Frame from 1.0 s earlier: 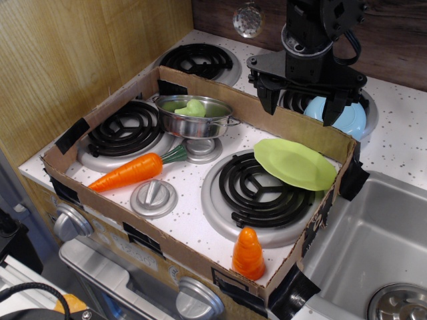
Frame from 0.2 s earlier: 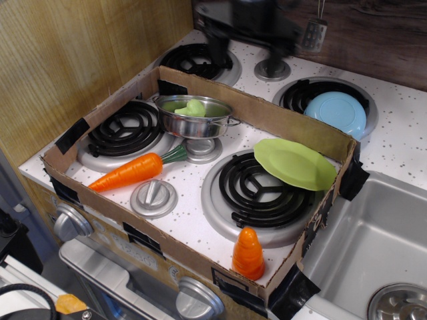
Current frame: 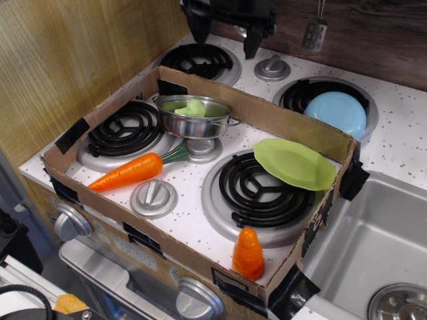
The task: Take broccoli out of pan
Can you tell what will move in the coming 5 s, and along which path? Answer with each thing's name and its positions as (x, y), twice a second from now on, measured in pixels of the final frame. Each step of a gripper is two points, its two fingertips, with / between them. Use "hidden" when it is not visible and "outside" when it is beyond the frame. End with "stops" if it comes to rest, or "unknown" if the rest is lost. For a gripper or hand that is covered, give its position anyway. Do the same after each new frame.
green toy broccoli: (192, 110) (192, 110) (192, 110) (192, 110) (192, 110) (191, 109) (190, 107) (196, 68) (228, 59) (216, 111) (176, 147)
black robot gripper: (200, 45)/(250, 58) (183, 55)/(231, 66) (167, 71)/(215, 81) (173, 93)/(218, 100) (179, 114)/(222, 120) (177, 113)/(214, 118) (179, 111)/(204, 116) (184, 74)/(212, 79) (216, 68)/(252, 70) (204, 122)/(239, 121) (166, 159)/(199, 152)

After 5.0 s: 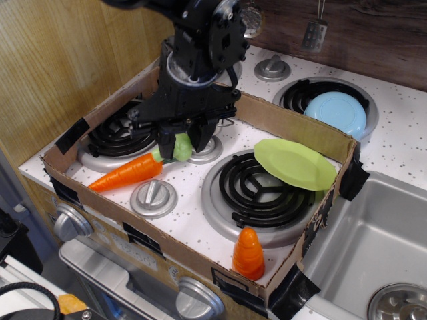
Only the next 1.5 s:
green toy broccoli: (176, 147) (182, 182) (192, 209) (187, 228)
black robot gripper: (166, 159)/(199, 152) (172, 194)/(204, 184) (182, 222)/(213, 209) (169, 221)/(211, 203)

